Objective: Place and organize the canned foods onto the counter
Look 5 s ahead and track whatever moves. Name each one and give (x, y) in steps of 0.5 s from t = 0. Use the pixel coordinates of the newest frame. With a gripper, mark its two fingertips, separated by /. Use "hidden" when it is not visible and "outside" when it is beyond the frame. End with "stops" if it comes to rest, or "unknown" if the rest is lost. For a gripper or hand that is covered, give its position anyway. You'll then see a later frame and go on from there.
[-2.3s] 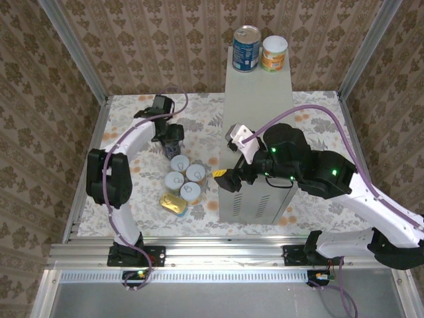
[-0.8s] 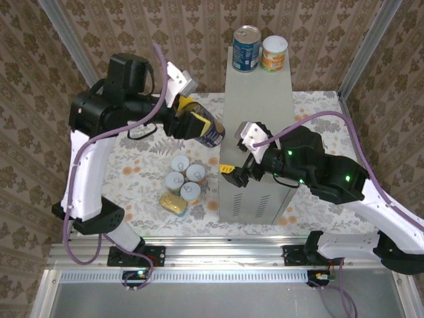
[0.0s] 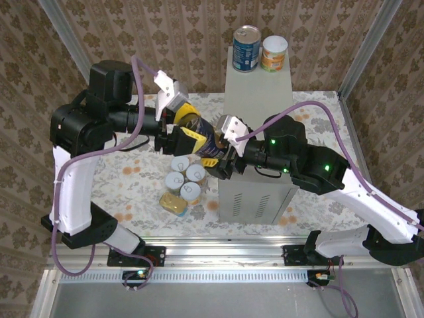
tall dark navy can: (203, 136) (205, 135) (213, 135) (218, 129) (220, 132) (224, 130) (226, 128) (228, 126) (235, 119) (248, 115) (250, 113)
robot's left gripper: (200, 119)/(204, 140) (207, 118)/(210, 139) (217, 116)/(219, 136) (225, 100)/(226, 123) (223, 92)/(227, 118) (223, 95)/(227, 119) (227, 99)/(227, 123) (227, 102)/(227, 121) (232, 97)/(235, 112) (248, 92)/(259, 109) (252, 91)/(265, 109)
robot's right gripper: (203, 158)/(215, 130) (206, 157)/(217, 134) (212, 156)/(224, 137) (212, 149)/(227, 133) (216, 152)/(231, 135) (219, 151)/(233, 134) (220, 147)/(236, 131) (222, 146)/(238, 130) (225, 139)/(249, 120) (284, 136)/(314, 121) (306, 142)/(339, 130)

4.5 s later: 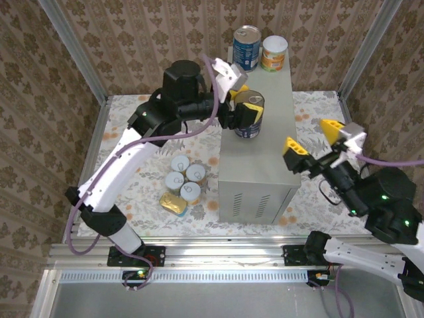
tall dark navy can: (248, 115) (250, 113) (250, 113) (250, 110) (249, 97) (247, 82) (246, 69) stops
robot's left gripper: (249, 92)/(260, 109) (251, 91)/(265, 109) (245, 91)/(263, 116) (242, 99)/(256, 116) (235, 81)/(250, 95) (237, 64)/(253, 77) (233, 72)/(252, 87) (230, 78)/(247, 92) (229, 76)/(248, 89) stops
robot's right gripper: (287, 137)/(318, 122) (306, 143)/(339, 130) (303, 143)/(336, 130) (294, 142)/(327, 128) (288, 140)/(321, 126) (289, 141)/(322, 128) (289, 141)/(322, 128) (281, 140)/(314, 126) (284, 141)/(317, 127) stops

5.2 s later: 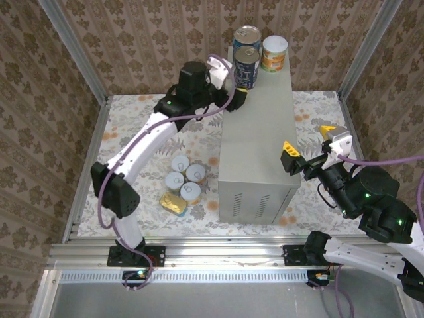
small light green can: (174, 182) (174, 182) (174, 182) (174, 182) (174, 182) (174, 182) (172, 179) (177, 155) (194, 157) (199, 165) (202, 164)
robot's left gripper: (223, 77)/(244, 91) (185, 84)/(210, 96) (167, 130)/(191, 139) (159, 170)/(183, 173) (162, 183)/(185, 183) (163, 182)/(184, 181) (161, 181)/(178, 180) (162, 152)/(179, 155) (182, 148)/(191, 159) (192, 161)/(197, 175) (194, 156)/(198, 172)
robot's right gripper: (285, 141)/(318, 128) (278, 140)/(311, 127) (254, 135)/(284, 113) (216, 162)/(234, 133) (214, 168)/(230, 139) (214, 170)/(229, 141) (213, 169)/(228, 139) (219, 176)/(233, 146) (212, 184)/(222, 152) (199, 185)/(206, 156) (200, 179)/(206, 156)

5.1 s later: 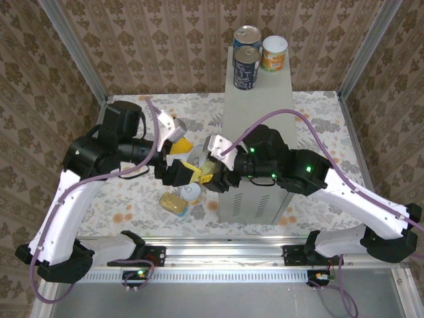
small light green can: (202, 163) (240, 147) (262, 145) (267, 145) (268, 137) (270, 120) (272, 93) (272, 85) (273, 83) (275, 80) (276, 76)
robot's left gripper: (193, 150)/(200, 172) (185, 136)/(194, 160) (184, 126)/(195, 148) (181, 122)/(193, 141) (182, 120)/(193, 140) (185, 118)/(202, 138) (186, 120)/(204, 141) (185, 123)/(203, 144) stops
robot's right gripper: (201, 176)/(208, 154) (231, 158)/(246, 140) (253, 153)/(274, 138) (255, 156)/(277, 140) (259, 154)/(278, 141) (264, 132)/(285, 124) (264, 101)/(284, 96) (261, 93)/(284, 88) (266, 98)/(288, 94) (272, 93)/(291, 90) (269, 87)/(287, 83)

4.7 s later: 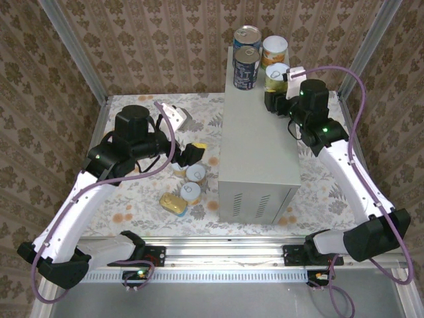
robot's right gripper: (270, 91)/(289, 87) (268, 85)/(286, 82) (268, 85)/(286, 82) (269, 85)/(286, 81) (269, 85)/(287, 82) (268, 89)/(293, 85) (298, 100)/(328, 101) (301, 96)/(328, 100) (294, 83)/(319, 88) (291, 79)/(316, 84) (290, 79)/(315, 83)

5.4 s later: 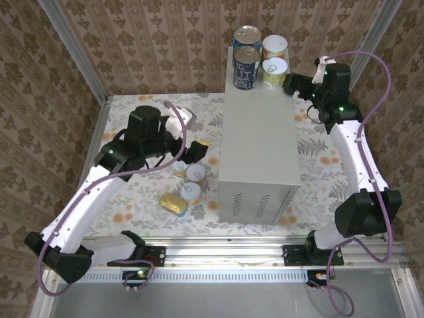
small yellow can: (180, 166) (180, 166) (180, 166) (180, 166) (180, 166) (181, 165) (181, 164) (182, 164) (184, 153) (185, 143) (186, 134)
robot's left gripper: (187, 127)/(206, 144) (186, 127)/(206, 145) (180, 141)/(201, 154) (167, 155)/(190, 158) (168, 162)/(190, 159) (169, 163)/(189, 160) (170, 161)/(192, 158) (172, 162)/(194, 159) (174, 165)/(190, 163) (169, 149)/(186, 149) (182, 133)/(195, 140)
robot's right gripper: (289, 78)/(314, 82) (290, 78)/(315, 83) (281, 95)/(311, 93) (242, 135)/(267, 115) (217, 171)/(232, 143) (216, 173)/(231, 145) (215, 172)/(230, 144) (214, 172)/(229, 143) (214, 172)/(228, 144) (216, 181)/(227, 151) (222, 184)/(233, 153)

